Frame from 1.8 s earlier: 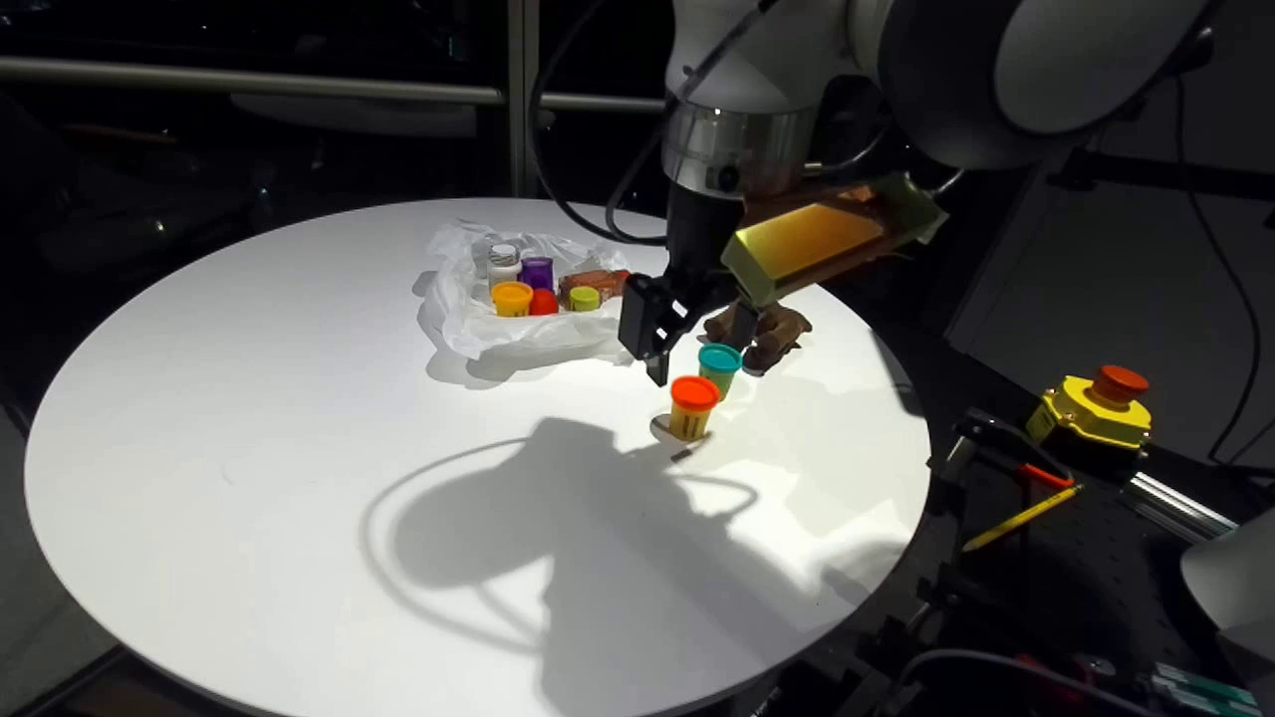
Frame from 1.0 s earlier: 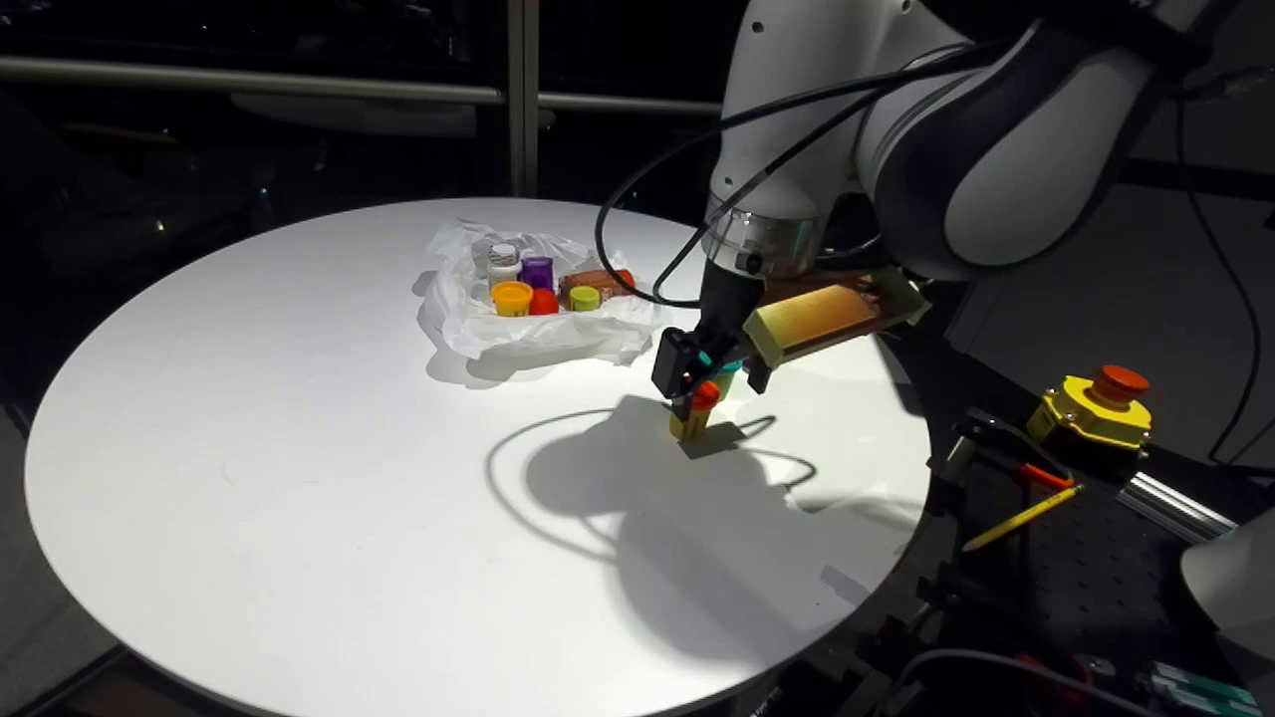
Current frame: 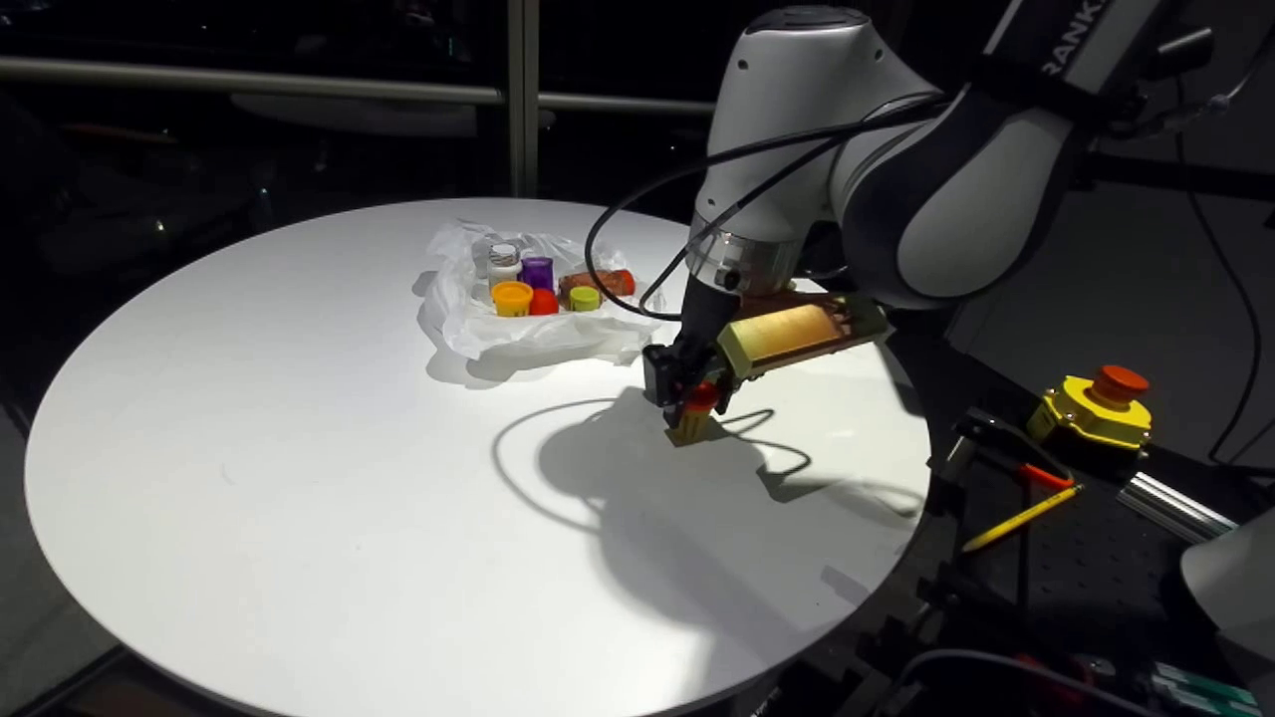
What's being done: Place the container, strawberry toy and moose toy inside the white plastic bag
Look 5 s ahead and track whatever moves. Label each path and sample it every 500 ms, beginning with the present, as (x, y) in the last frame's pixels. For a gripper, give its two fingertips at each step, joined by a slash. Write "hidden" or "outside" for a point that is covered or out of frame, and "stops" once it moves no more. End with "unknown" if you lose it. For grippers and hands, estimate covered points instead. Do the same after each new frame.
yellow tub with red lid: (695, 410) (669, 353) (602, 181) (573, 229) (554, 263) (549, 272) stops
green tub with teal lid: (717, 372) (717, 372) (717, 372) (717, 372) (717, 372) (717, 372) (717, 372) (717, 372) (717, 372) (708, 355) (681, 302)
gripper: (715, 408)/(670, 423) (683, 357)/(647, 368) (616, 185)/(579, 195) (586, 228)/(553, 237) (572, 258)/(537, 265) (590, 214)/(523, 221) (678, 243)/(606, 261) (761, 333)/(697, 361) (777, 350)/(718, 378) (760, 350)/(702, 371) (737, 362)/(700, 372)

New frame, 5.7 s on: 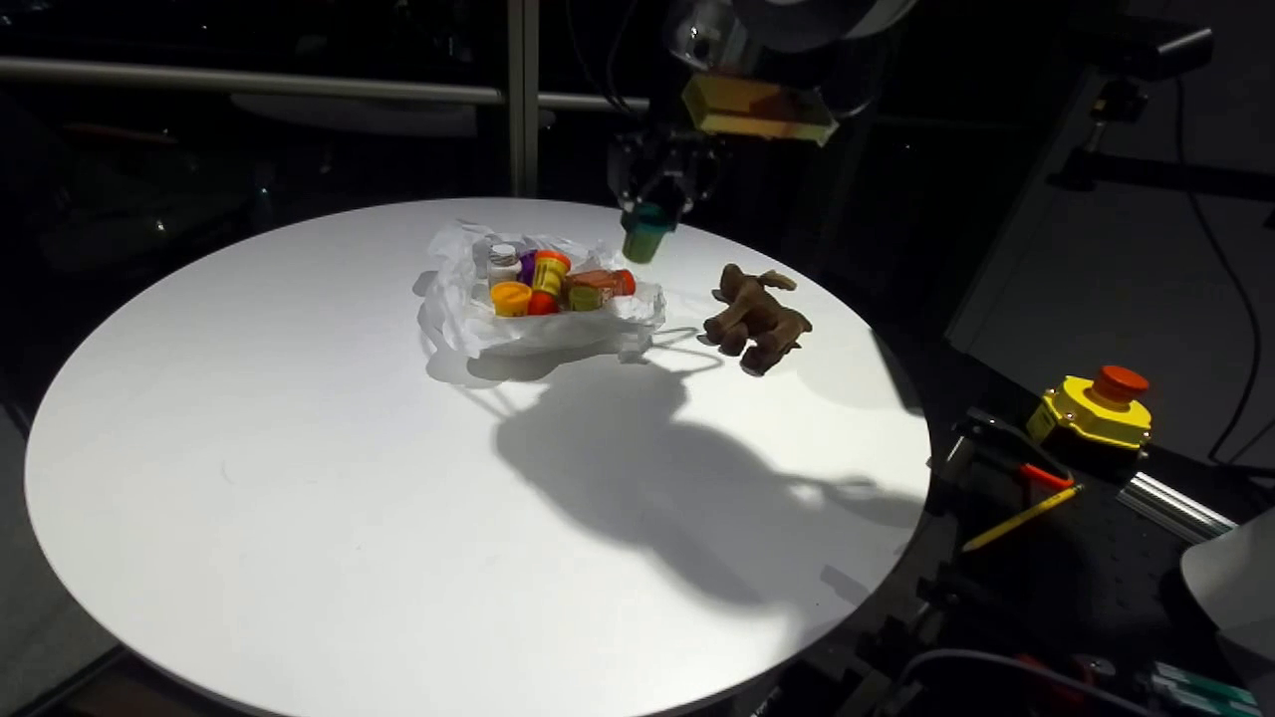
green tub with teal lid: (645, 231) (605, 244) (565, 256) (543, 271) stops
brown plush moose: (757, 319) (757, 319) (757, 319) (757, 319) (757, 319) (757, 319) (757, 319) (757, 319) (756, 319) (750, 314) (692, 228)
gripper: (664, 226)/(628, 227) (583, 216)/(545, 213) (553, 254)/(516, 252) (556, 219)/(488, 213) (667, 220)/(600, 222) (803, 260)/(738, 264) (835, 271)/(775, 272) (810, 288)/(752, 287) (786, 299)/(739, 298) (760, 296)/(743, 296) (700, 192)/(693, 191)

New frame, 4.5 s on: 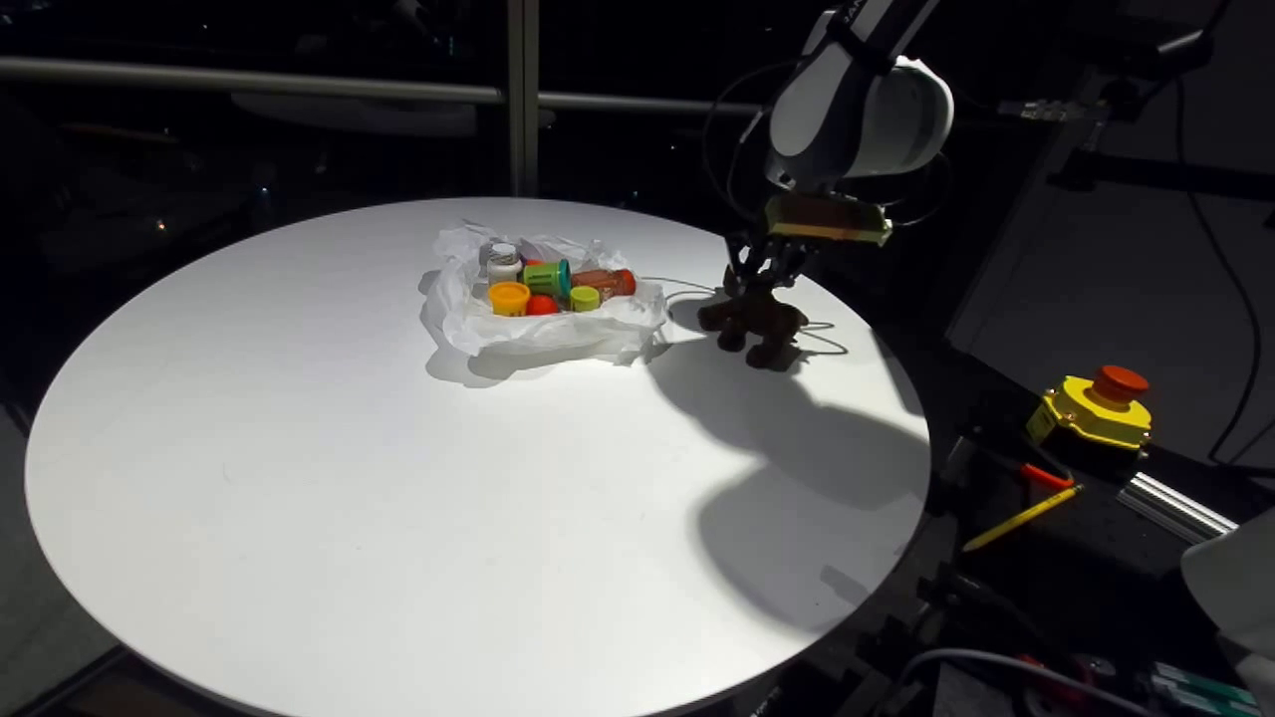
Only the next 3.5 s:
brown plush moose: (753, 321) (700, 230) (588, 189) (532, 244) (519, 270) stops
gripper: (762, 299)/(743, 298) (707, 200)/(700, 199) (594, 153)/(586, 151) (533, 218)/(525, 215) (533, 243)/(526, 241) (572, 229)/(530, 223) (643, 124)/(563, 140) outside

